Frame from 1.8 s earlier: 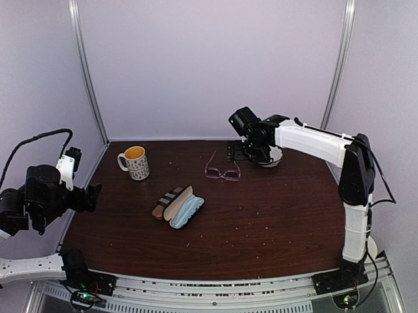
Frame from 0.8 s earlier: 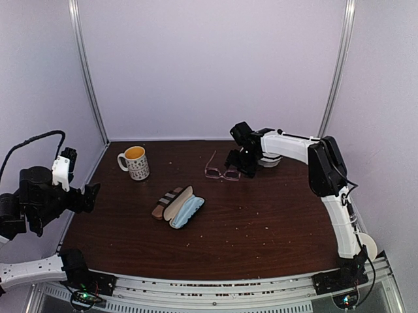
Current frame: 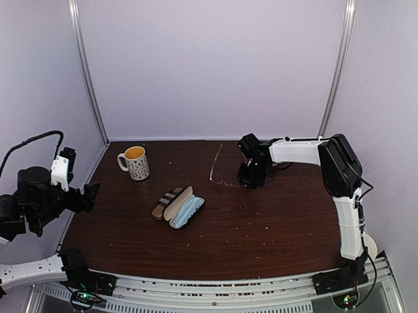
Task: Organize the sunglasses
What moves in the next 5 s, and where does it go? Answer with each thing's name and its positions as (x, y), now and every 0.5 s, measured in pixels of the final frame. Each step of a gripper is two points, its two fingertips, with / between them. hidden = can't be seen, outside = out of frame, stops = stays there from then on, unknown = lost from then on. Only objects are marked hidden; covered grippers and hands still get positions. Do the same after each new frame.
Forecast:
pink sunglasses: (229, 175) (234, 177) (241, 183) (247, 189) (246, 194) (240, 199) (240, 199) (242, 198) (243, 188) (244, 183) (246, 184)
robot's left gripper: (73, 175)/(99, 185) (73, 175)/(99, 185) (85, 177)/(109, 190) (137, 177)/(156, 186) (182, 177)/(201, 185) (202, 180)/(220, 188) (209, 189)/(226, 197) (183, 173)/(203, 183) (201, 187)/(215, 201) (209, 188)/(218, 199) (210, 185)/(221, 196)
robot's right gripper: (243, 185)/(247, 186) (251, 185)/(253, 185) (261, 180)/(263, 180) (268, 189)/(270, 189) (261, 194)/(265, 194) (255, 196)/(259, 196) (253, 196)/(256, 196) (258, 193)/(262, 193) (259, 184)/(262, 184) (259, 178)/(261, 177) (260, 178)/(261, 177)

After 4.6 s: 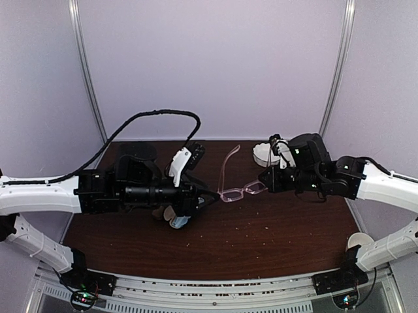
pink sunglasses: (244, 182) (247, 185) (248, 188) (250, 196) (247, 187) (243, 183) (239, 181) (235, 180) stops
robot's left gripper: (210, 188)/(219, 197) (213, 186)/(223, 198) (220, 194)/(230, 206) (235, 209)/(242, 218) (212, 177)/(227, 194) (203, 177)/(217, 199) (215, 182)/(226, 198) (219, 183)/(224, 192) (217, 183)/(224, 192) (221, 182)/(228, 192) (221, 182)/(229, 191)
robot's right gripper: (259, 177)/(261, 177) (260, 176)/(261, 176) (258, 179)/(259, 179) (256, 182)/(257, 181) (261, 173)/(263, 173) (254, 174)/(256, 174) (251, 177)/(252, 177) (250, 176)/(252, 176) (256, 175)/(272, 177) (274, 166)/(281, 167) (240, 148)/(240, 148)

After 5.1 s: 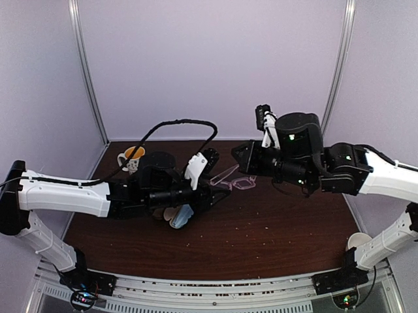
pink sunglasses: (235, 179) (227, 182) (223, 182) (224, 177) (225, 176) (223, 182) (224, 193) (224, 210) (224, 232) (225, 244) (226, 247)
robot's left gripper: (220, 182)/(228, 191) (214, 184)/(222, 193) (210, 183)/(218, 192) (206, 179)/(214, 188) (207, 178)/(214, 188) (208, 181)/(215, 192) (211, 189)/(217, 201) (211, 203)/(211, 220) (215, 222)/(208, 241) (217, 231)/(208, 248) (219, 234)/(210, 251)
robot's right gripper: (233, 152)/(233, 152) (223, 172)/(223, 172) (219, 175)/(219, 175) (261, 142)/(265, 143) (257, 153)/(263, 156) (229, 165)/(234, 166) (227, 177)/(232, 177) (251, 177)/(258, 172) (244, 219)/(246, 214) (242, 236)/(241, 232) (238, 246)/(237, 242)

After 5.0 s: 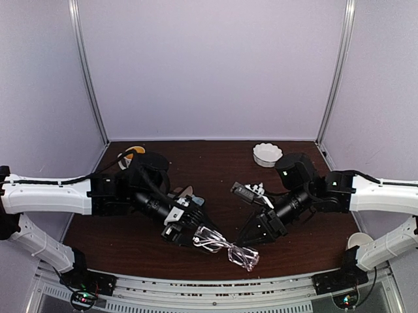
pink sunglasses: (226, 247) (226, 246) (226, 246) (229, 230) (239, 190) (242, 168) (238, 165) (233, 166) (232, 170) (232, 175) (225, 183)
robot's left gripper: (219, 234)/(210, 251) (219, 234)/(210, 251) (222, 228)/(209, 253) (202, 197)/(201, 231) (185, 163)/(202, 191) (193, 158)/(210, 183) (210, 160)/(228, 180) (213, 152)/(234, 168) (209, 148)/(231, 165) (165, 162)/(190, 181) (120, 164)/(144, 184)
robot's right gripper: (237, 246)/(236, 242) (236, 249)/(236, 248) (235, 249)/(235, 249) (238, 236)/(238, 235) (248, 196)/(248, 195) (249, 174)/(250, 174) (244, 170)/(244, 170) (238, 175)/(238, 175) (237, 177)/(238, 177) (239, 178)/(239, 179) (230, 191)/(231, 191)

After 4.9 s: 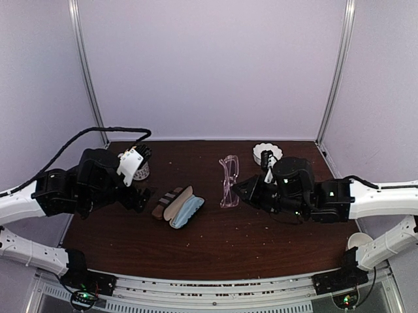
pink sunglasses: (229, 181) (211, 187) (188, 201) (187, 204) (186, 206) (187, 210) stops
robot's left gripper: (132, 167)/(156, 188) (113, 167)/(137, 185) (108, 166)/(132, 183) (108, 167)/(132, 183) (110, 168)/(134, 185) (111, 169)/(134, 186) (112, 169)/(135, 186) (113, 169)/(135, 187) (113, 170)/(136, 188) (126, 176)/(147, 192) (144, 181)/(157, 185)
robot's right gripper: (234, 188)/(234, 188) (213, 194)/(214, 195) (190, 205)/(191, 206) (188, 207)/(189, 208) (187, 211)/(187, 211) (186, 214)/(186, 214) (185, 213)/(187, 216) (186, 208)/(191, 215) (191, 200)/(197, 207) (201, 200)/(210, 206) (192, 209)/(199, 215)

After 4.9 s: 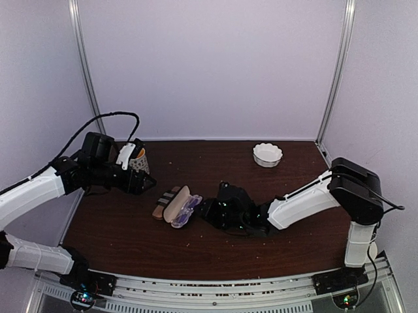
black glasses case with beige lining: (182, 207) (182, 207) (182, 207) (182, 207) (182, 207) (183, 206) (185, 208) (185, 209) (187, 210) (193, 211) (195, 211)
robot's left gripper: (142, 178)/(156, 183) (149, 185)/(161, 187) (156, 189)/(163, 190) (165, 197)/(169, 197) (168, 202)/(171, 202) (170, 200)/(172, 200) (184, 205)/(186, 205) (187, 215)/(189, 215) (186, 215)/(188, 216) (183, 206)/(186, 206) (180, 206)/(183, 207)
robot's right gripper: (195, 208)/(202, 213) (191, 208)/(197, 213) (193, 212)/(198, 216) (195, 214)/(198, 217) (195, 216)/(198, 218) (193, 216)/(196, 218) (192, 217)/(195, 219) (192, 215)/(194, 218) (193, 216)/(196, 218) (198, 207)/(205, 211) (193, 202)/(206, 206)

